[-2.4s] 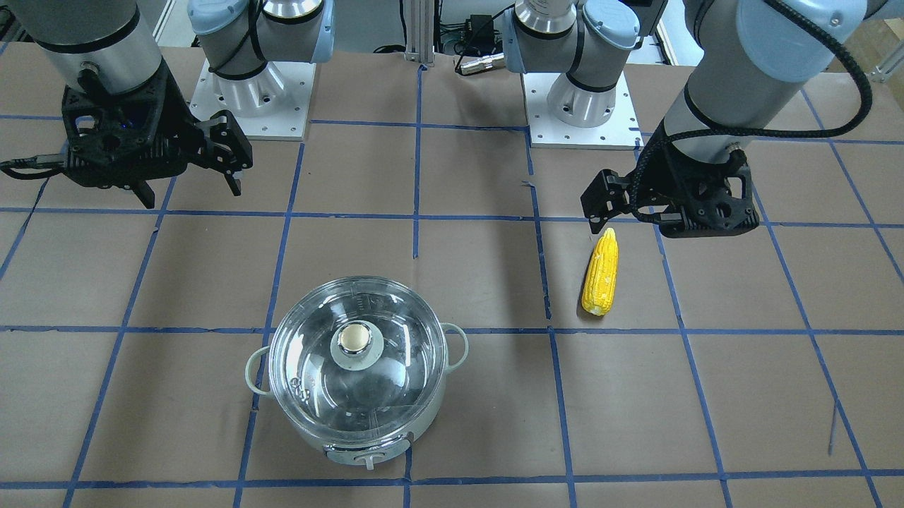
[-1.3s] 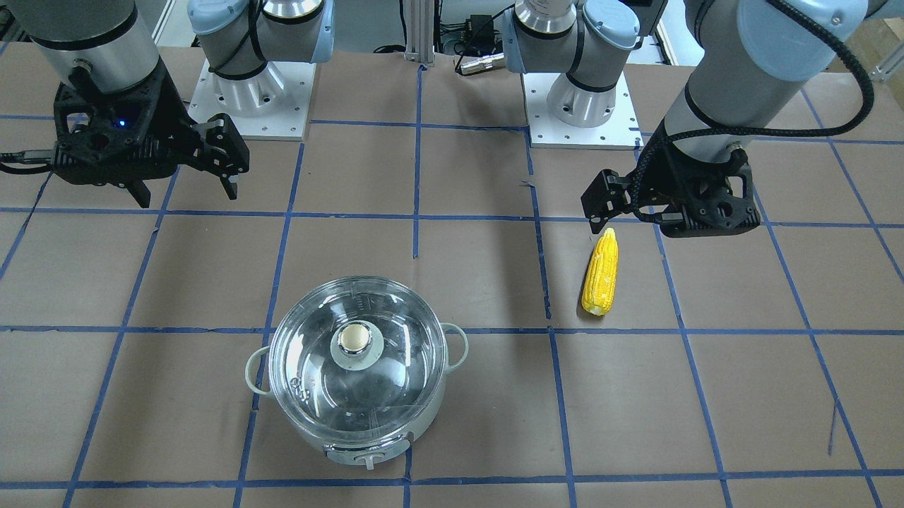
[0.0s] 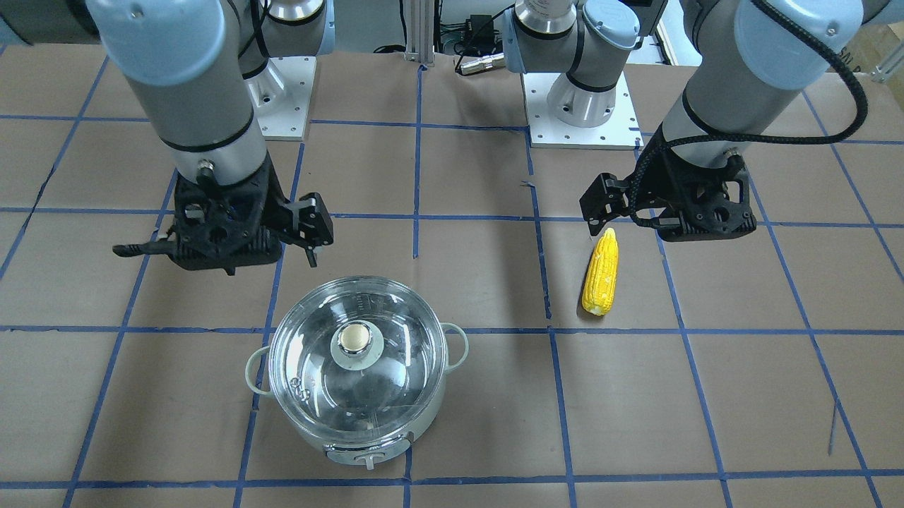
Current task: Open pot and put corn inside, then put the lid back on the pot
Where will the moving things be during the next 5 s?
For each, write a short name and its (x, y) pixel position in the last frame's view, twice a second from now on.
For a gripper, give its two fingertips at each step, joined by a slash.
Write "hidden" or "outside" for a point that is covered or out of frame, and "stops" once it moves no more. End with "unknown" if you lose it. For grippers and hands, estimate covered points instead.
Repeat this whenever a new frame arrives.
glass pot lid: (357, 356) (357, 356) (357, 356) (357, 356) (356, 356) (354, 357) (348, 358) (320, 361) (235, 346) (150, 331) (85, 318)
robot's left gripper: (658, 230)/(595, 232) (658, 230)/(595, 233) (649, 228)/(588, 228) (633, 264)/(575, 257) (627, 287)/(575, 276) (635, 285)/(585, 275) (625, 288)/(577, 279) (620, 293)/(573, 283) (617, 295)/(571, 286) (625, 295)/(578, 286) (616, 297)/(585, 290)
robot's right gripper: (308, 262)/(233, 269) (360, 330)/(287, 340) (378, 355)/(309, 364) (387, 348)/(322, 358) (385, 346)/(323, 356) (373, 352)/(338, 357) (365, 356)/(330, 362) (341, 350)/(300, 357) (235, 346)/(188, 356) (143, 336)/(93, 345) (75, 298)/(25, 305)

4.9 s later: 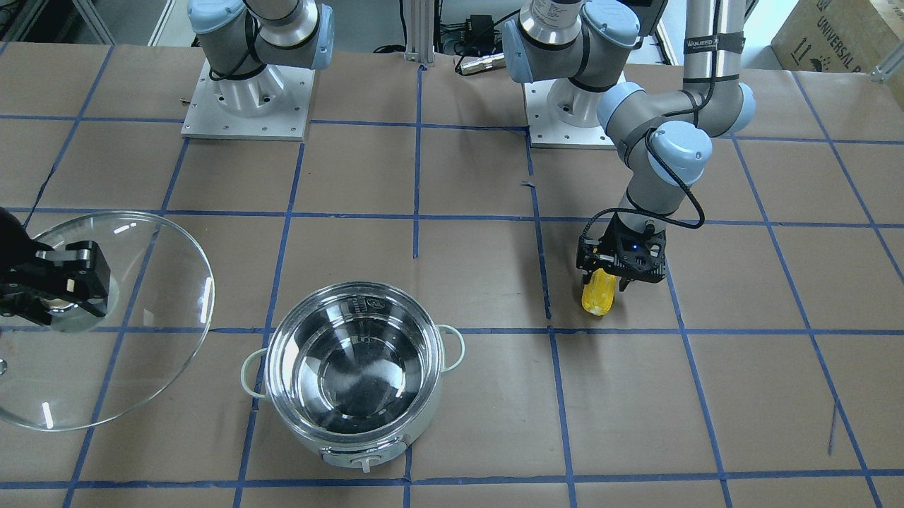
glass pot lid: (89, 320) (74, 313) (58, 307) (43, 303) (31, 319) (38, 322) (43, 323) (80, 332) (161, 354) (240, 373) (305, 378)
yellow corn cob: (602, 274) (590, 257) (578, 240) (556, 231) (472, 268) (389, 324) (355, 363) (357, 377) stops
robot's left gripper: (621, 296)/(580, 288) (615, 295)/(602, 293) (626, 264)/(615, 264) (568, 251)/(556, 252) (472, 295)/(458, 298) (366, 341)/(352, 346) (365, 343)/(328, 354) (397, 327)/(326, 340) (503, 312)/(428, 307) (624, 252)/(553, 245) (640, 210)/(578, 206)
robot's right gripper: (94, 307)/(44, 315) (53, 290)/(4, 296) (53, 289)/(3, 295) (50, 290)/outside (32, 306)/outside (35, 309)/outside (46, 308)/outside (73, 310)/(20, 318) (182, 337)/(133, 343) (267, 367)/(224, 373) (323, 371)/(283, 379)

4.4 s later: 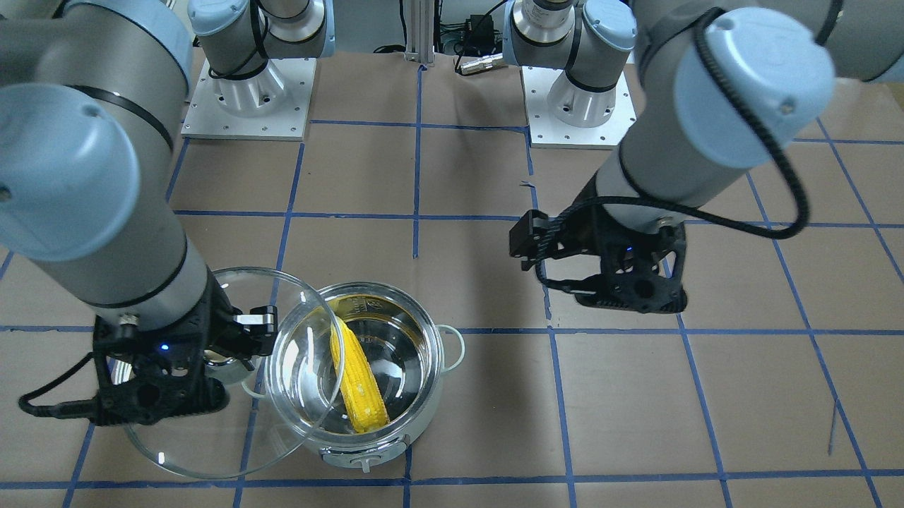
glass pot lid: (230, 373) (296, 377) (320, 378) (338, 378) (347, 376) (349, 374) (350, 371) (352, 369) (350, 367) (348, 364) (349, 357)
robot's left gripper: (610, 263)/(538, 256) (639, 210)/(576, 205) (660, 217)/(596, 218) (646, 219)/(585, 220) (648, 231)/(586, 232) stops
robot's right gripper: (256, 365)/(212, 371) (317, 371)/(277, 379) (347, 374)/(309, 383) (358, 377)/(322, 386) (365, 372)/(330, 382) (365, 368)/(330, 377) (365, 366)/(330, 375) (365, 363)/(331, 373) (364, 362)/(330, 371) (364, 357)/(329, 367) (363, 352)/(329, 362)

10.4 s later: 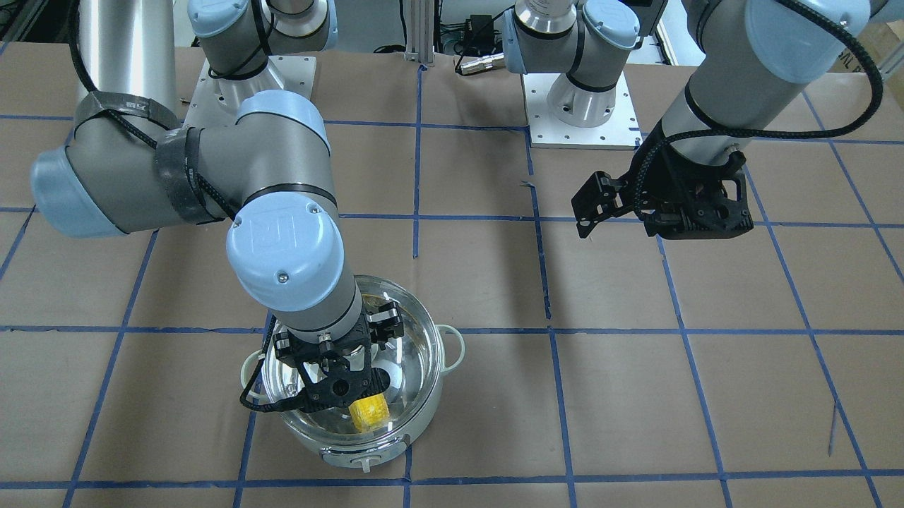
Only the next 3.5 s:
robot's right gripper: (377, 345)/(324, 360) (369, 359)/(304, 376) (304, 372)/(224, 386) (245, 327)/(161, 341) (231, 258)/(151, 269) (238, 206)/(160, 216) (242, 181)/(163, 190) (247, 184)/(168, 194)

